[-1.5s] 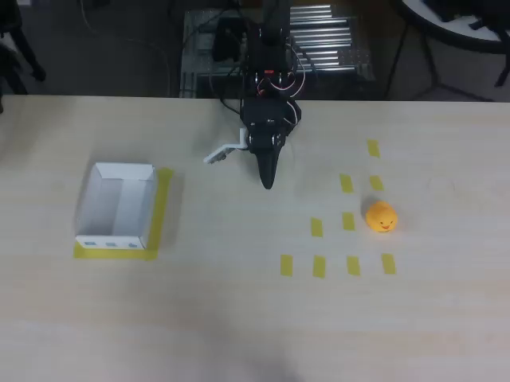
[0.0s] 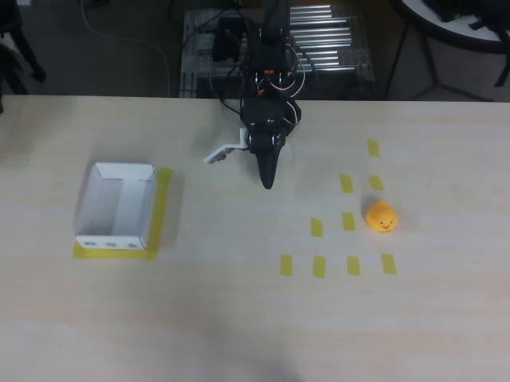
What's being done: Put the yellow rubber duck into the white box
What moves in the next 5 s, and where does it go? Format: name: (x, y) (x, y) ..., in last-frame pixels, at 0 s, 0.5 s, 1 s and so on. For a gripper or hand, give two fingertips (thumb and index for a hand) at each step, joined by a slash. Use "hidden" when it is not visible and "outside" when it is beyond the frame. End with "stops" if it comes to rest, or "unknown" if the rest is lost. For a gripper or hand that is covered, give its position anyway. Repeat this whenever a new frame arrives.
gripper: (268, 190)/(268, 190) (268, 190)/(268, 190) (268, 190)/(268, 190) (268, 190)/(268, 190) (268, 191)/(268, 191) (266, 187)/(266, 187) (277, 171)/(277, 171) (289, 169)/(302, 180) (309, 173)/(336, 190) (329, 176)/(373, 202) (350, 188)/(395, 216)

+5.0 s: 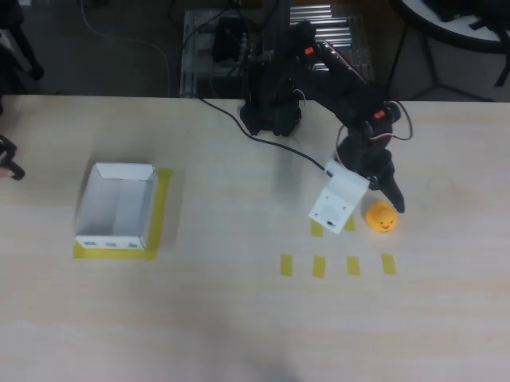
yellow rubber duck: (382, 216) (382, 216) (382, 216) (382, 216) (382, 216) hidden hidden (316, 185) (202, 167) (123, 167) (116, 188)
human hand: (0, 162)/(12, 174) (1, 174)/(15, 188) (2, 187)/(18, 202) (6, 189)/(28, 202) (13, 185)/(37, 199) (11, 188)/(22, 203) outside outside outside outside outside
gripper: (350, 188)/(395, 216) (362, 196)/(407, 224) (363, 204)/(407, 234) (360, 213)/(402, 244) (364, 209)/(407, 239) (370, 214)/(385, 223) (371, 217)/(380, 224) (311, 194)/(317, 200) (182, 156)/(178, 159) (115, 177)/(108, 181) (115, 195)/(111, 200)

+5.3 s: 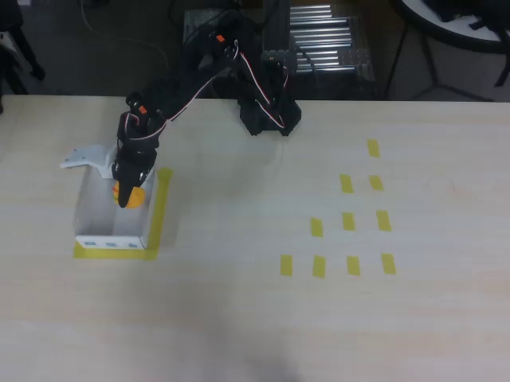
yellow rubber duck: (129, 193) (127, 195) (125, 196) (117, 217) (126, 224) (130, 224) stops
gripper: (127, 199)/(124, 204) (124, 199)/(121, 205) (124, 199)/(119, 209) (123, 199)/(115, 217) (129, 199)/(122, 219) (154, 184)/(153, 185) (184, 136)/(184, 136) (245, 31)/(245, 31) (273, 90)/(273, 90) (274, 177)/(274, 177) (272, 191)/(272, 191)

